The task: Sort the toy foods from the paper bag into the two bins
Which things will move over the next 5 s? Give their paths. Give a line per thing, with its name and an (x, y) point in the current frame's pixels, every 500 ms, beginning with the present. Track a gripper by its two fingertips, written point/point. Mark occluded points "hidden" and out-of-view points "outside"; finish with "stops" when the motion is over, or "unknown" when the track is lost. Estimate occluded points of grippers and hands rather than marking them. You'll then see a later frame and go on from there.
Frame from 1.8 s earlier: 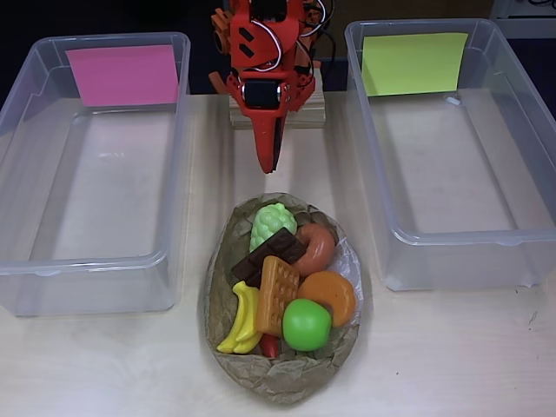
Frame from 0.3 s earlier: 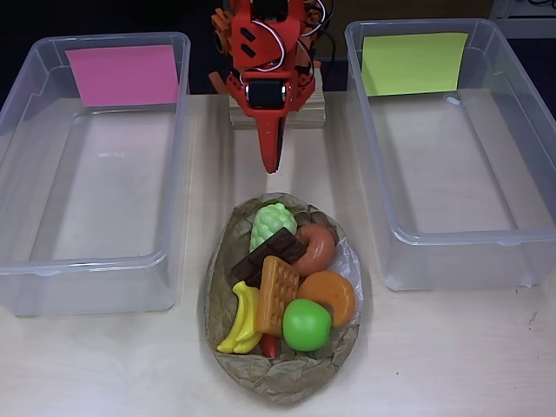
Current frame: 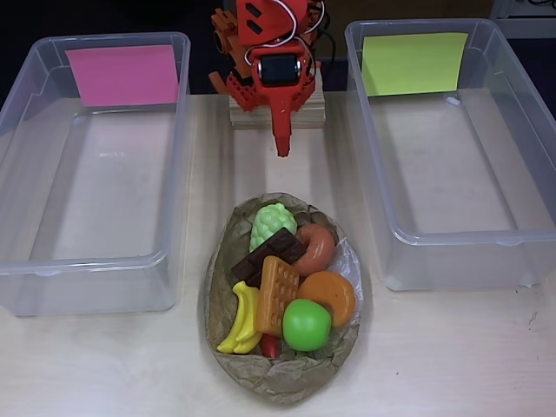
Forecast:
red robot gripper: (282, 156)/(285, 154) (311, 176)/(307, 173) (337, 280)/(354, 264) (319, 290)/(351, 274) (302, 299)/(347, 283) (300, 300)/(348, 283) (303, 298)/(352, 281) (307, 297)/(356, 281) (319, 303)/(365, 285) (315, 277)/(351, 254) (309, 289)/(342, 264)

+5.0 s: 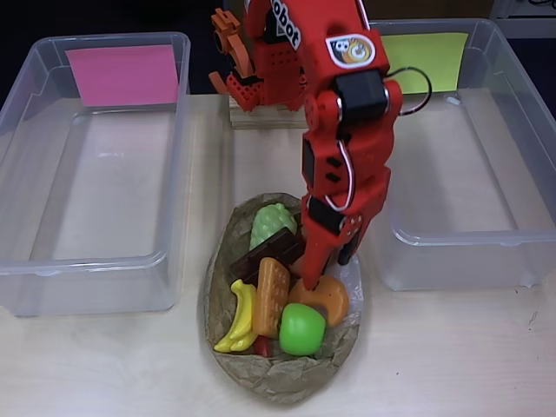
toy croissant: (321, 299) (323, 307) (328, 304) (327, 275) (365, 215) (404, 156) (442, 97) (441, 109) (439, 120) (432, 131) (417, 143)
green toy apple: (302, 329) (314, 335) (324, 337) (310, 321) stops
toy waffle: (271, 297) (285, 313) (289, 311) (275, 306) stops
red robot gripper: (309, 289)/(342, 264) (308, 313)/(342, 286) (323, 316)/(346, 297) (329, 286)/(352, 269) (365, 225)/(391, 213) (401, 164)/(429, 157) (437, 103)/(468, 101) (436, 114)/(468, 110) (434, 125)/(468, 119) (435, 126)/(470, 118) (440, 112)/(478, 101)

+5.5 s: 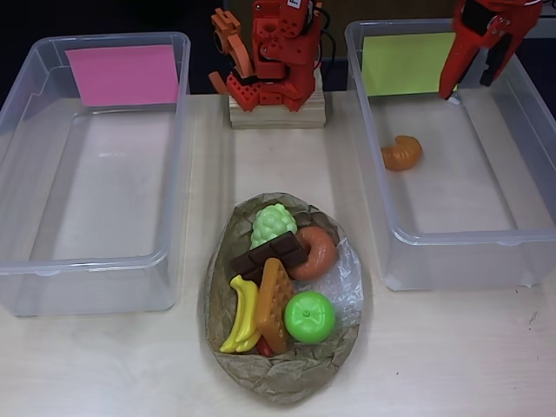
green toy apple: (310, 317) (310, 317) (310, 317) (310, 317) (312, 320) (322, 300) (289, 215) (177, 120) (111, 123) (112, 149) (117, 163)
red robot gripper: (444, 98)/(485, 84) (396, 173)/(438, 150) (347, 248)/(392, 215) (299, 323)/(345, 281) (294, 342)/(333, 300) (303, 327)/(338, 283) (265, 240)/(307, 202) (148, 134)/(204, 119) (86, 135)/(136, 122) (91, 162)/(134, 146) (94, 177)/(142, 156)

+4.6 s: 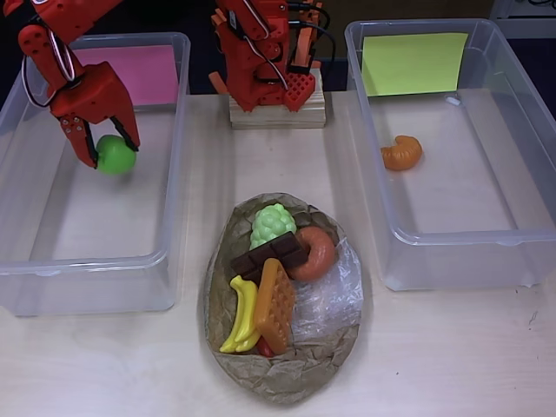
green toy apple: (115, 155) (118, 165) (132, 156) (146, 148) (155, 140) (154, 162) (141, 164) (142, 157) (157, 151) (153, 161) (155, 153)
toy chocolate bar: (269, 258) (269, 258) (269, 258) (269, 258) (269, 258) (269, 258) (269, 259) (269, 259) (283, 254) (311, 217) (421, 117)
red robot gripper: (94, 168)/(136, 150) (94, 180)/(143, 157) (87, 157)/(139, 140) (81, 133)/(135, 123) (200, 208)/(249, 186) (249, 237)/(295, 211) (267, 256)/(309, 228) (266, 262)/(299, 238) (282, 260)/(300, 241) (315, 221)/(324, 205) (427, 113)/(428, 103)

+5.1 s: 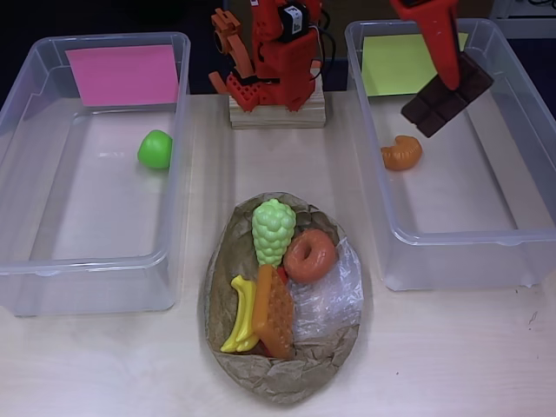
green toy apple: (156, 149) (153, 163) (153, 161) (153, 159) (154, 156) (153, 160) (155, 155) (153, 162) (153, 162) (154, 158) (155, 154)
toy chocolate bar: (447, 95) (492, 96) (482, 100) (473, 104) (463, 109) (446, 115) stops
red robot gripper: (453, 89)/(452, 80) (493, 96)/(489, 87) (482, 102)/(479, 93) (471, 108)/(469, 98) (460, 114)/(459, 104) (458, 124)/(461, 110) (524, 92)/(503, 82) (438, 179)/(440, 165) (374, 233)/(389, 220) (323, 265)/(346, 255) (273, 297)/(303, 289)

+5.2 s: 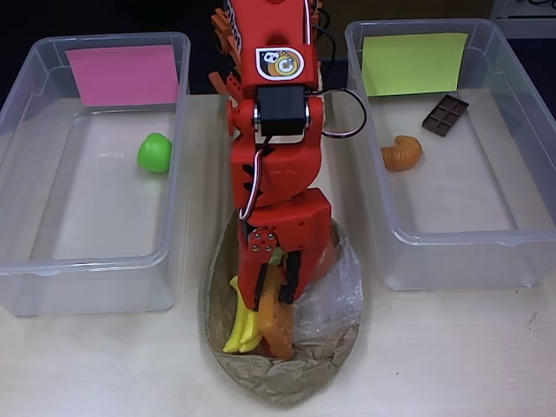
toy waffle: (276, 313) (284, 273) (345, 167) (415, 99) (466, 114) (494, 132) (484, 152) (460, 162) (454, 165) stops
yellow toy banana bunch: (245, 318) (254, 317) stops
red robot gripper: (253, 310)/(286, 303) (267, 269)/(291, 263) (328, 158)/(353, 152) (401, 88)/(426, 79) (457, 105)/(479, 96) (486, 123)/(508, 118) (477, 144)/(498, 141) (441, 164)/(471, 165) (430, 157)/(471, 155) (389, 168)/(442, 162) (294, 220)/(359, 208)

